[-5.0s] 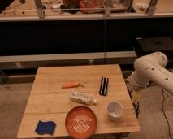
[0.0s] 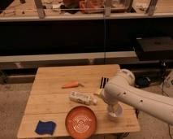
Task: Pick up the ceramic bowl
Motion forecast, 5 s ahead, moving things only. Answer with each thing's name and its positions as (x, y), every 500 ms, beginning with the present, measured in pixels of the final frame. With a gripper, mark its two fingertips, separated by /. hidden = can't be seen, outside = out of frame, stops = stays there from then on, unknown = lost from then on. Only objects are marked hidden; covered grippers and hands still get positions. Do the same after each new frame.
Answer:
robot's right gripper: (112, 109)/(95, 94) (112, 110)/(94, 97) (112, 109)/(92, 100) (112, 110)/(92, 103) (111, 107)/(91, 102) (107, 103)/(87, 104) (100, 101)/(81, 109) (97, 102)/(80, 111) (96, 105)/(81, 115) (96, 106)/(82, 117) (97, 107)/(82, 117)

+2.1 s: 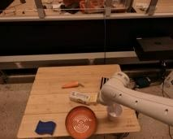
robot's right gripper: (111, 106)/(90, 102) (105, 102)/(85, 105) (99, 101)/(80, 109) (97, 103)/(80, 111) (96, 106)/(81, 117) (96, 106)/(81, 116) (96, 107)/(82, 117) stops

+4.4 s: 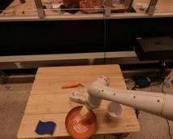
orange ceramic bowl: (81, 123) (81, 123) (81, 123) (81, 123) (81, 123) (81, 123) (81, 123) (81, 123) (80, 122) (78, 120) (77, 117)
robot's right gripper: (96, 107)/(81, 118) (96, 107)/(81, 117) (95, 107)/(81, 117) (95, 107)/(81, 117) (95, 107)/(80, 117) (94, 107)/(80, 117) (94, 107)/(80, 117) (92, 108)/(82, 116) (89, 109)/(84, 113) (87, 109)/(86, 110) (88, 106)/(86, 107)

